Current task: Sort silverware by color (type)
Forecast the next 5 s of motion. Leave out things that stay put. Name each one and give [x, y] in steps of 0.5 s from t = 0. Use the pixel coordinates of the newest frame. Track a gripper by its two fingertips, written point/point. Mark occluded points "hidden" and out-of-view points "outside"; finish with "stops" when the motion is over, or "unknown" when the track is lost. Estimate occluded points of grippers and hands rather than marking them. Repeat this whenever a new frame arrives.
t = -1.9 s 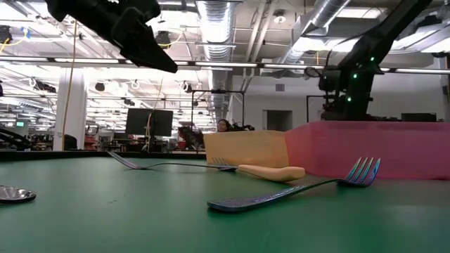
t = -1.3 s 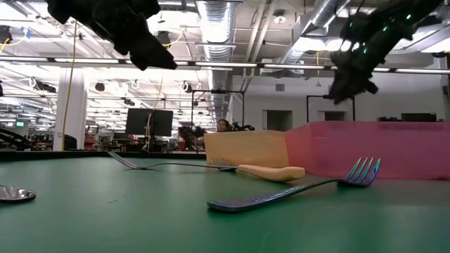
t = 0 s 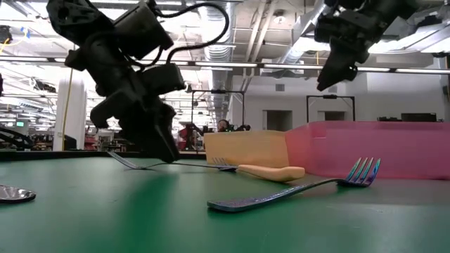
iridescent metal fork: [165, 164] [165, 164] [167, 164] [180, 90] [187, 17] [187, 12] [187, 11] [188, 11] [197, 11] [205, 11] [206, 12]
robot's left gripper: [180, 158]/[175, 161] [162, 169]/[157, 172] [163, 168]/[163, 168] [194, 93]/[194, 93] outside outside outside outside outside outside outside
robot's right gripper: [317, 82]/[318, 89] [314, 105]/[314, 111] [315, 105]/[313, 111] [293, 44]/[290, 53] outside outside outside outside outside outside outside

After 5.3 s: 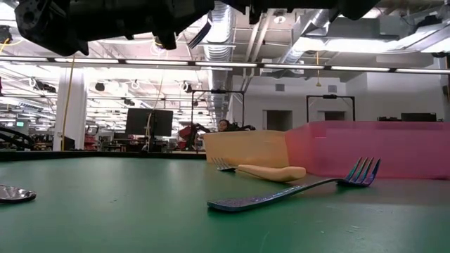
iridescent metal fork: [207, 13] [211, 22] [235, 49] [290, 70] [361, 102] [377, 125] [378, 145] [371, 157] [368, 162] hidden hidden
robot's left gripper: [214, 2]/[214, 2] [208, 23]/[209, 14] [187, 36]/[188, 28] [182, 51]/[183, 45] [182, 51]/[183, 45] [182, 50]/[183, 44] [182, 50]/[184, 43] [182, 50]/[184, 43] [182, 50]/[184, 43] [182, 50]/[183, 43] [177, 57]/[174, 49]
robot's right gripper: outside [206, 6]/[207, 7] [223, 43]/[224, 44] [294, 82]/[294, 83] [359, 113]/[359, 113] [384, 141]/[384, 141] [385, 155]/[385, 155] [378, 166]/[378, 166] [365, 166]/[365, 165] [354, 156]/[354, 156] [326, 110]/[325, 111]

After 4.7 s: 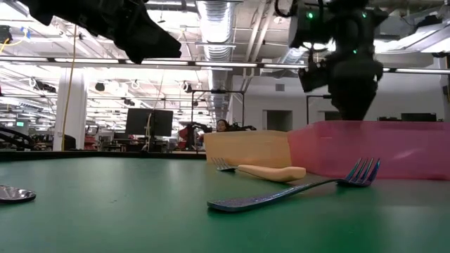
fork with orange handle: [263, 171] [263, 171] [263, 171] [263, 171] [263, 171] [263, 171] [263, 171] [263, 171] [267, 171] [277, 171] [265, 170]
robot's left gripper: [181, 54]/[181, 47] [174, 53]/[168, 42] [173, 31]/[164, 18] [199, 21]/[191, 10] [216, 24]/[208, 13] [239, 37]/[232, 28] [280, 49]/[273, 43] [284, 111]/[272, 111] [264, 158]/[246, 163] [263, 178]/[249, 180] [254, 181]/[252, 181]
robot's right gripper: [349, 141]/[349, 142] [317, 82]/[315, 84] [335, 23]/[332, 26] outside outside outside outside outside outside outside outside

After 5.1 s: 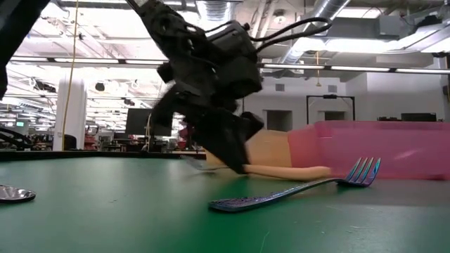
fork with orange handle: [262, 169] [202, 112] [165, 44] [158, 14] [167, 11] [174, 7] [184, 12] [193, 15] [197, 16] [198, 18] [202, 35]
robot's left gripper: [247, 175]/[245, 175] [175, 124]/[172, 124] [168, 25]/[167, 23] outside outside outside outside [208, 4]/[207, 3] [208, 2]/[208, 1] [208, 3]/[208, 1] [208, 39]/[207, 33]
robot's right gripper: outside outside outside [365, 5]/[366, 8] [314, 6]/[314, 10] [246, 13]/[246, 17] outside/[215, 11] outside/[209, 1] outside outside [203, 19]/[205, 22]

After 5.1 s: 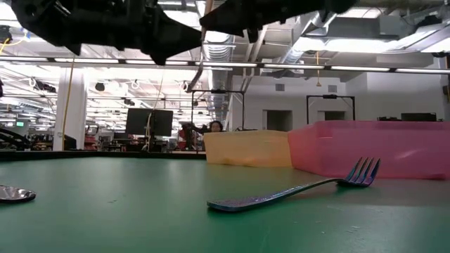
fork with orange handle: [202, 39] [223, 69] [244, 99] [252, 107] [260, 114] [266, 121] [268, 127] [266, 130] hidden hidden hidden
robot's left gripper: [203, 41]/[203, 35] [175, 50]/[174, 43] [174, 57]/[174, 51] [173, 62]/[173, 56] [173, 62]/[173, 57] [172, 65]/[171, 59] [172, 66]/[172, 60] [172, 66]/[172, 60] [172, 66]/[172, 60] [171, 67]/[171, 61] [169, 71]/[169, 65]
robot's right gripper: [202, 24]/[203, 27] [225, 57]/[227, 57] [245, 104]/[246, 102] [251, 116]/[251, 114] [260, 119]/[260, 117] [263, 120]/[263, 118] [266, 130]/[266, 127] [262, 132]/[262, 130] [261, 134]/[262, 130] [246, 131]/[248, 129] [239, 100]/[240, 99]

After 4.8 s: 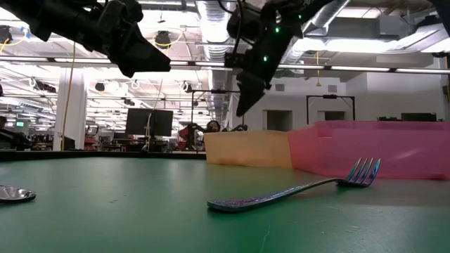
silver utensil: [13, 195] [13, 195] [13, 195] [13, 195] [13, 195] [13, 195] [13, 195] [13, 195] [16, 193] [28, 185] [28, 182]
robot's left gripper: [170, 69]/[170, 63] [168, 74]/[167, 69] [155, 60]/[146, 49] [132, 31]/[115, 13] outside [83, 17]/outside [43, 96]/[4, 78] outside outside outside outside
robot's right gripper: [237, 116]/[240, 114] [239, 51]/[238, 52] outside outside outside outside outside outside/[355, 3] stops

